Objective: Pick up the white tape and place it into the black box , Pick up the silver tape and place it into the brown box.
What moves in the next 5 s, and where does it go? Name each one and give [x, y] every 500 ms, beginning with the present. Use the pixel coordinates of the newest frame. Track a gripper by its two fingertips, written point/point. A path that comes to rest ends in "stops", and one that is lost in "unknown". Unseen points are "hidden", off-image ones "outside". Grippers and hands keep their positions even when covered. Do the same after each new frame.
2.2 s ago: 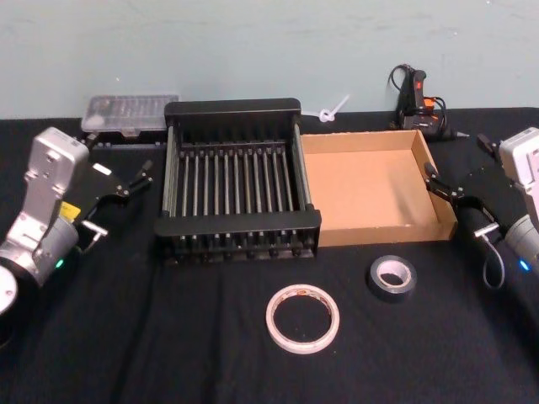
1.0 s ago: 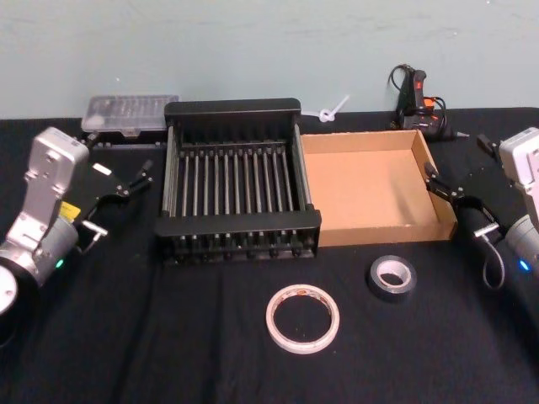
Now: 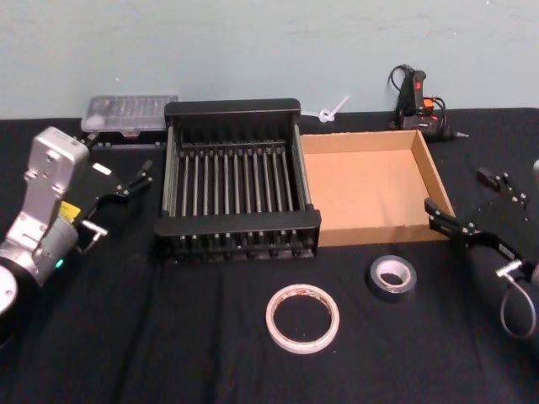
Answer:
silver tape roll: [392, 279] [392, 279] [392, 279] [392, 279] [392, 279] [393, 279] [393, 279] [393, 279] [400, 277] [402, 279] [400, 261]
robot's right gripper: [427, 200]/[476, 174] [420, 248]/[466, 220] [407, 274]/[450, 247] [397, 275]/[439, 251] [395, 271]/[436, 250] [392, 272]/[433, 251] [392, 272]/[433, 252] [395, 270]/[428, 253] [406, 265]/[420, 258] [411, 264]/[417, 260] [409, 260]/[415, 257]

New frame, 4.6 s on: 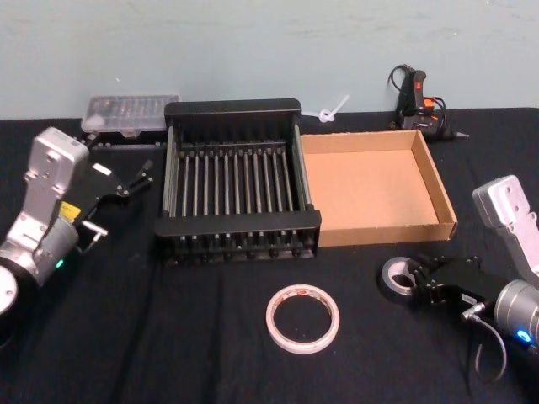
silver tape roll: [403, 279] [399, 257] [396, 235] [395, 207] [396, 175] [395, 188] [394, 198] stops
robot's right gripper: [411, 264]/[417, 260] [406, 259]/[412, 255] [402, 228]/[409, 224] [409, 178]/[415, 175] [406, 160]/[412, 158] [406, 160]/[413, 157] [399, 161]/[417, 154] [388, 165]/[427, 151] [386, 166]/[430, 151] [387, 174]/[431, 156] [373, 223]/[415, 199]

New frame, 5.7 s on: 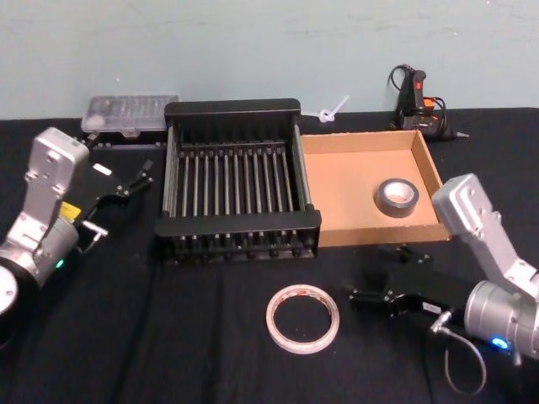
white tape roll: [302, 319] [302, 319] [302, 319] [302, 319] [302, 319] [302, 319] [302, 319] [302, 319] [302, 319] [298, 326] [300, 330]
robot's right gripper: [341, 284]/[377, 252] [322, 308]/[354, 271] [310, 312]/[342, 276] [303, 308]/[336, 272] [301, 310]/[333, 274] [296, 317]/[327, 280] [294, 319]/[325, 281] [295, 318]/[326, 281] [298, 313]/[321, 285] [308, 304]/[315, 294] [311, 301]/[315, 297]

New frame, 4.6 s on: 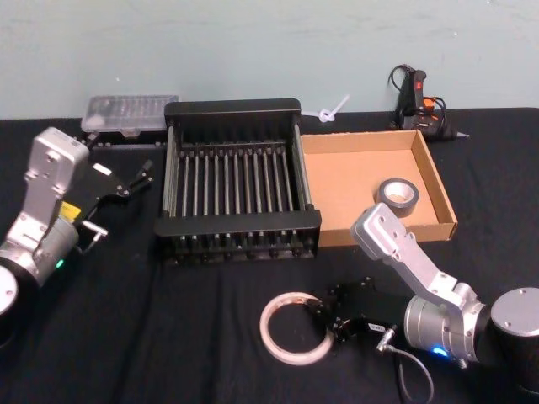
white tape roll: [296, 328] [301, 331] [301, 315] [299, 255] [291, 222] [280, 198] [270, 175] [267, 177] [267, 207] stops
robot's right gripper: [309, 302]/[315, 296] [311, 301]/[315, 297] [311, 292]/[315, 288] [313, 228]/[317, 224] [314, 176]/[318, 172] [301, 155]/[305, 151] [285, 147]/[289, 143] [283, 145]/[287, 142] [277, 148]/[290, 138] [268, 155]/[298, 131] [265, 158]/[302, 128]

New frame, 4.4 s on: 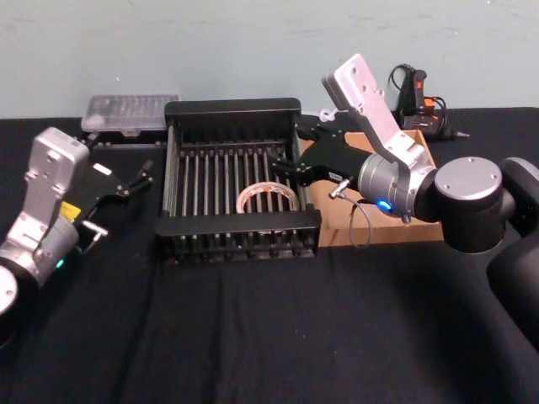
robot's right gripper: [269, 154]/[296, 132] [265, 158]/[302, 128] [264, 159]/[301, 128] [301, 132]/[345, 103] [352, 135]/[402, 113] [373, 147]/[424, 129] stops

